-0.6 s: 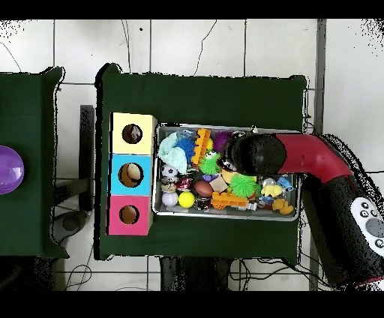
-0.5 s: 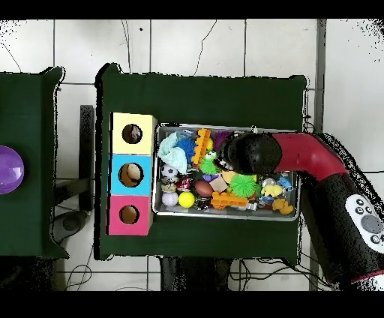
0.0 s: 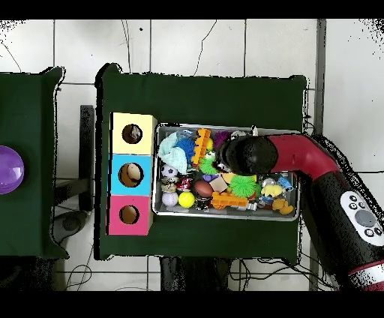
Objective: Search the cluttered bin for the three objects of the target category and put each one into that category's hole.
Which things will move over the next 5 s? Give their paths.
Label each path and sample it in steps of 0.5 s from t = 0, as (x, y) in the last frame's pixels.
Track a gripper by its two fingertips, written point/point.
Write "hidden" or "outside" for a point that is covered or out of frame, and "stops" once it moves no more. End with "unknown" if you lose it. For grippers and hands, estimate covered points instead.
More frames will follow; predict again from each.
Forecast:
gripper: (217, 161)/(222, 150) (234, 167)/(240, 156) (238, 172)/(243, 162) (233, 174)/(236, 163) (223, 175)/(225, 164) (216, 171)/(218, 160) (213, 171)/(215, 160) (213, 173)/(214, 162) (216, 174)/(217, 163) (220, 173)/(222, 162) (226, 167)/(226, 167)

